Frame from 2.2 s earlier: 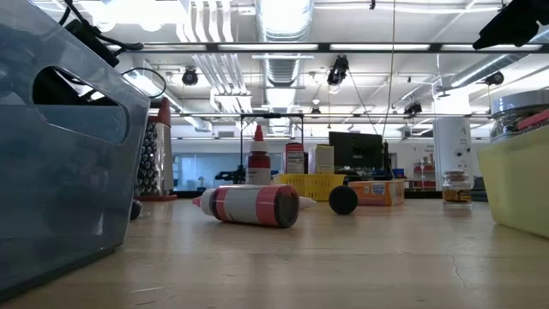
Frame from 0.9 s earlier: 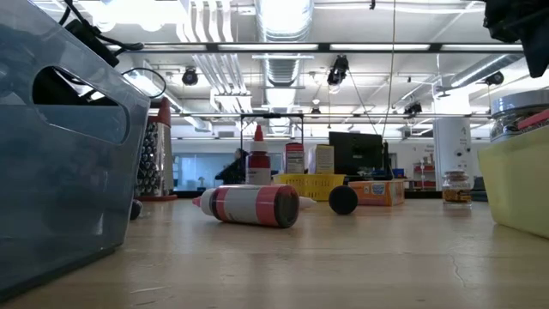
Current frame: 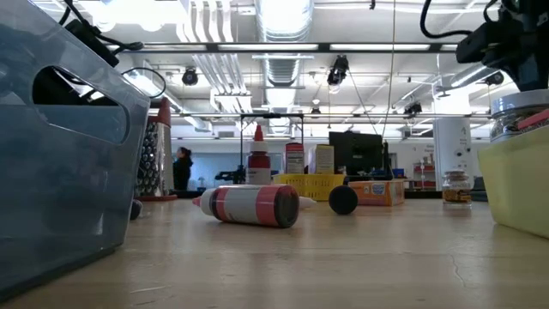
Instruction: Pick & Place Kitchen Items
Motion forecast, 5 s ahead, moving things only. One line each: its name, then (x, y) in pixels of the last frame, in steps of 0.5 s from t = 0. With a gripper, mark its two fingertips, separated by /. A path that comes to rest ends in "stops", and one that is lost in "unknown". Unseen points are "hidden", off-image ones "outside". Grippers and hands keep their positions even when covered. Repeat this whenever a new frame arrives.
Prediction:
small red bottle with white cap: hidden hidden hidden hidden hidden hidden (458, 165) (384, 100) (344, 74) (298, 95) (250, 126)
robot's right gripper: (542, 111)/outside (547, 125)/outside (540, 166)/outside outside outside outside (441, 160)/(446, 162) (356, 84)/(359, 87) (332, 61)/(332, 64) (294, 77)/(294, 79) (239, 105)/(241, 106)

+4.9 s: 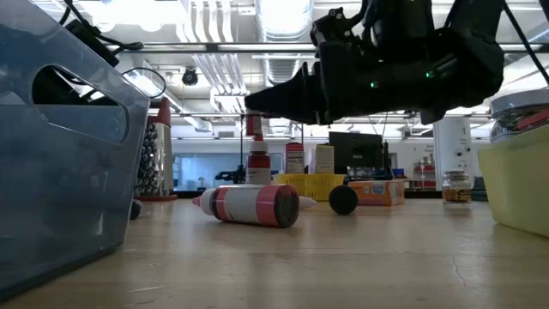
small red bottle with white cap: (254, 122) (232, 142) (232, 146) (221, 172) (216, 186) (217, 191) stops
robot's right gripper: (244, 102)/(245, 103) (222, 125)/(224, 126) (225, 129)/(228, 130) (213, 158)/(216, 158) (208, 171)/(212, 172) (205, 179)/(211, 181) (209, 99)/(217, 108) (321, 88)/(322, 92) (398, 73)/(397, 74) (438, 63)/(437, 64) (460, 40)/(456, 45)

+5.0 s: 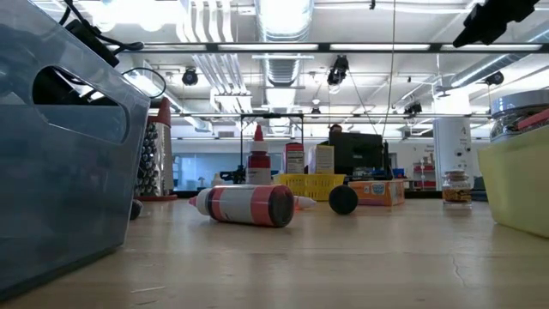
robot's left gripper: (142, 167)/(143, 175) (143, 164)/(141, 175) (142, 168)/(153, 165) (157, 160)/(167, 150) (195, 92)/(193, 78) (228, 81)/(217, 75) (221, 116)/(206, 113) (217, 152)/(202, 152) (221, 175)/(210, 179) (227, 187)/(215, 191) (226, 188)/(216, 192)
robot's right gripper: (460, 40)/(456, 45) (496, 31)/(488, 40) (506, 24)/(494, 36) (505, 25)/(491, 38) (506, 24)/(491, 39) (507, 22)/(490, 40) (509, 20)/(488, 42) (510, 19)/(487, 42) (509, 21)/(489, 41) (507, 23)/(490, 40) (505, 24)/(491, 39)

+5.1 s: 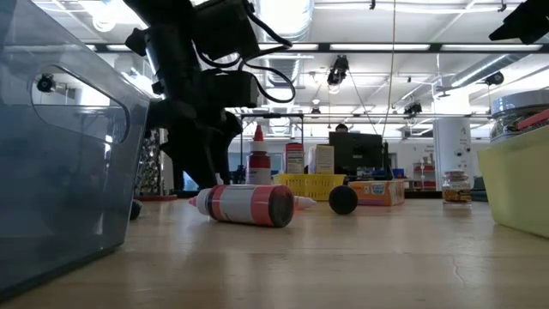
small red bottle with white cap: (218, 191) (218, 191) (212, 165) (185, 94) (124, 8) hidden hidden hidden hidden hidden hidden
robot's left gripper: (226, 189)/(216, 192) (223, 189)/(219, 191) (221, 177)/(217, 178) (201, 80)/(195, 76) outside outside outside outside outside outside outside

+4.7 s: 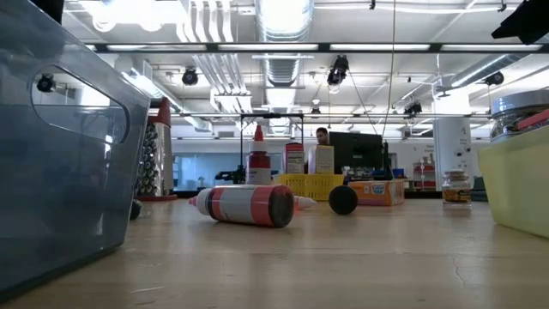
robot's left gripper: outside outside outside outside outside outside (61, 30)/(17, 28) (192, 16)/(185, 17) (246, 44)/(247, 43) (256, 83)/(261, 78) (203, 126)/(201, 120)
robot's right gripper: (503, 28)/(494, 36) (501, 29)/(496, 35) (499, 31)/(497, 33) (500, 30)/(496, 34) (502, 28)/(495, 36) (503, 27)/(493, 37) (505, 25)/(492, 38) (505, 25)/(492, 39) (507, 24)/(491, 40) (508, 22)/(489, 41) (510, 20)/(488, 43)

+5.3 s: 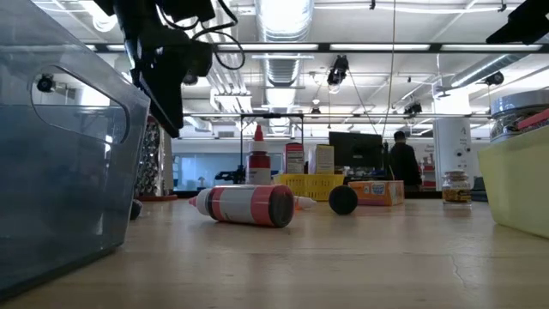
small dark bottle: (134, 209) (134, 209) (134, 209) (134, 209) (134, 209) (130, 209) (194, 152) (178, 173) (187, 180) (191, 189) (195, 196)
robot's left gripper: (177, 136)/(181, 128) (149, 158)/(167, 151) (142, 167)/(169, 157) (127, 210)/(157, 206) (136, 211)/(150, 209) (140, 209)/(148, 208) (201, 143)/(206, 143) (183, 160)/(188, 160) (187, 160)/(192, 160) (190, 182)/(195, 182) (196, 188)/(201, 189)

